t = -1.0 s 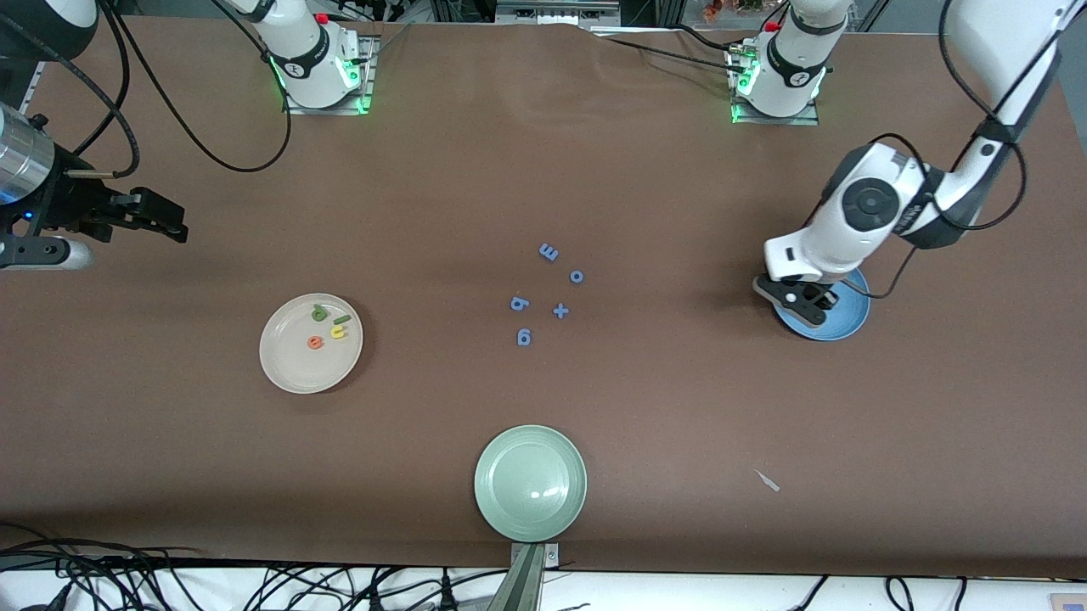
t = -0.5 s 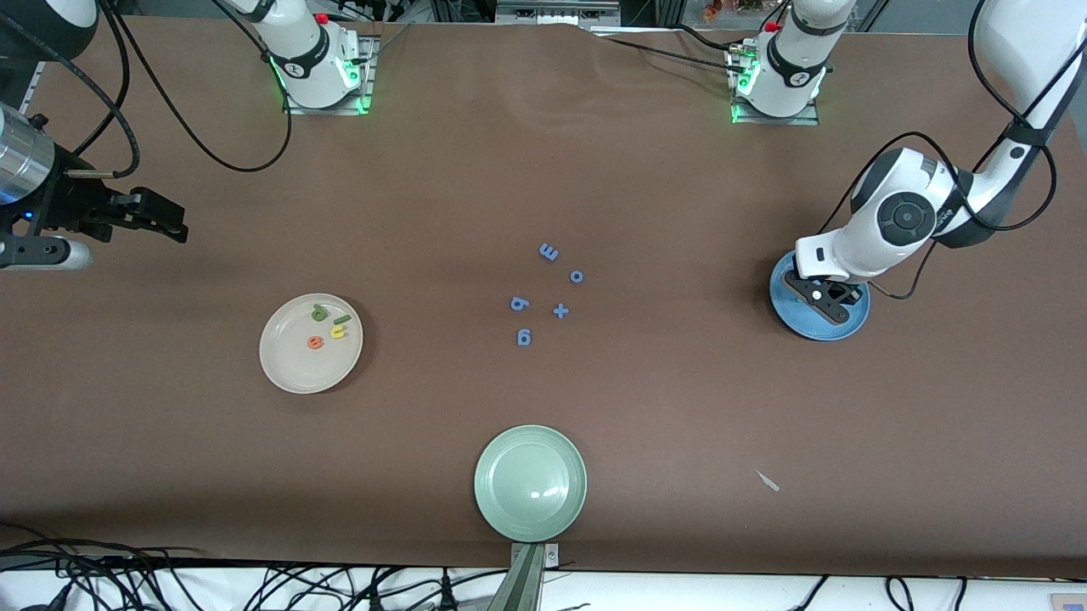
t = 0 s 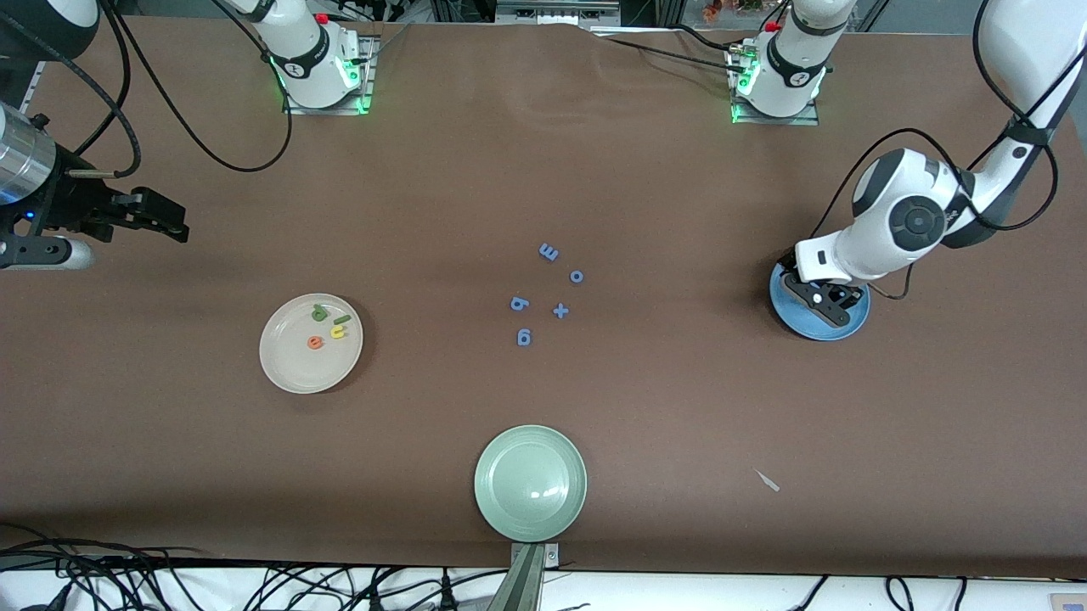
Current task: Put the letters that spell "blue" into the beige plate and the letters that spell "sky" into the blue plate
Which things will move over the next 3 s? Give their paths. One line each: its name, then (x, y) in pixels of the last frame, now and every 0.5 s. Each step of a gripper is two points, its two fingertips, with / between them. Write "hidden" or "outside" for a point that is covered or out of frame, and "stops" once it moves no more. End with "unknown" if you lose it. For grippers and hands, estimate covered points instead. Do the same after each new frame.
robot's left gripper: (787, 274)/(819, 299) (840, 299)/(890, 325) (924, 314)/(986, 326) (1000, 308)/(1067, 314) (1018, 301)/outside (962, 272)/(1038, 268) (965, 246)/(1044, 244)

